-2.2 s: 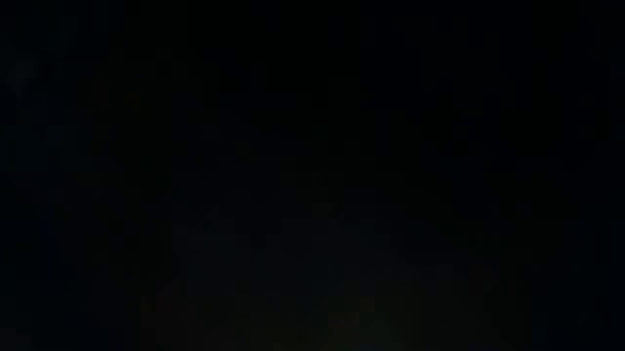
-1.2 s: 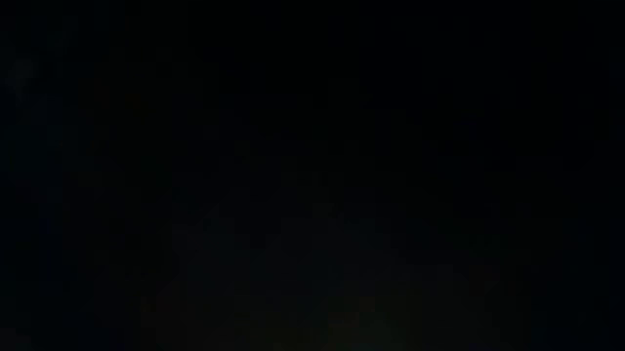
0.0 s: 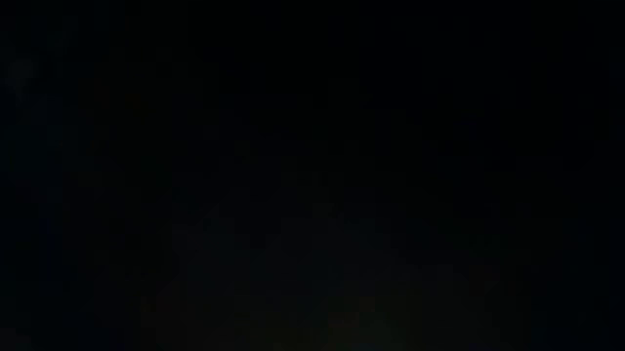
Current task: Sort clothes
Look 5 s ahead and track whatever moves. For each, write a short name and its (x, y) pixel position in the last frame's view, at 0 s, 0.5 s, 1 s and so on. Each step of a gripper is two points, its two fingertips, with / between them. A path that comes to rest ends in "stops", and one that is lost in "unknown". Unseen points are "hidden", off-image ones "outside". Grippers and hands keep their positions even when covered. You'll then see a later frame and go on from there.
beige garment: (312, 175) (312, 175) (312, 175) (312, 175) (312, 175) (312, 175) (308, 141) (344, 88) (403, 54) (382, 42) (308, 34)

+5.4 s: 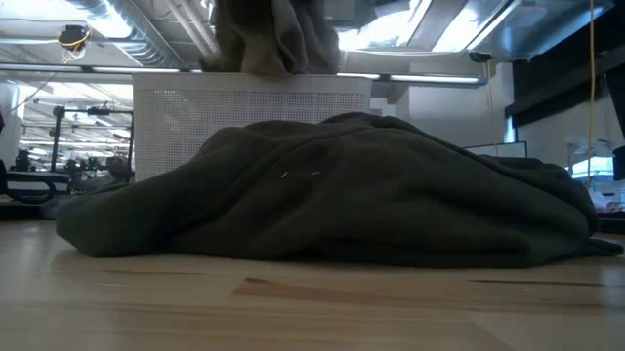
beige garment: (275, 41) (260, 53) (260, 53) (251, 60) (248, 74) (246, 74) hidden hidden hidden hidden hidden
white perforated laundry basket: (251, 147) (251, 147) (251, 147) (251, 147) (251, 147) (251, 147) (251, 147) (252, 146) (247, 146) (238, 145) (229, 144)
black robot gripper: outside (320, 98)/(328, 99) (309, 78)/(326, 80) outside (294, 50)/(308, 47) (275, 98)/(294, 103) (291, 102)/(306, 106) (308, 107)/(318, 110) (316, 94)/(324, 96) (319, 68)/(328, 71) (323, 42)/(331, 46)

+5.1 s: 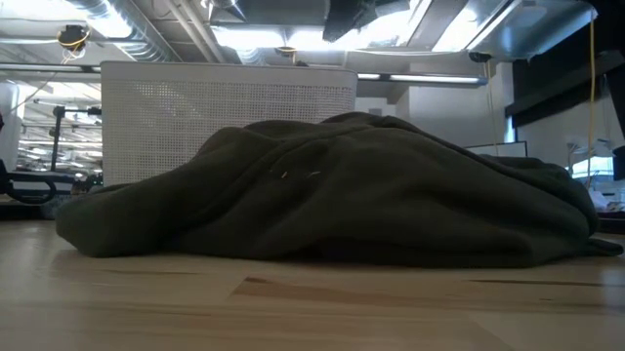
dark green sweatshirt: (340, 197) (340, 197) (340, 197) (340, 197) (340, 197) (340, 197) (339, 196) (338, 195) (331, 196) (322, 198) (312, 200)
black robot gripper: (323, 37)/(332, 41) outside outside (467, 72)/(482, 80) (452, 110)/(468, 117) (436, 148)/(453, 155) (430, 159)/(445, 165) (430, 152)/(442, 158) (424, 164)/(438, 169) (418, 180)/(434, 185) (411, 197)/(430, 202)

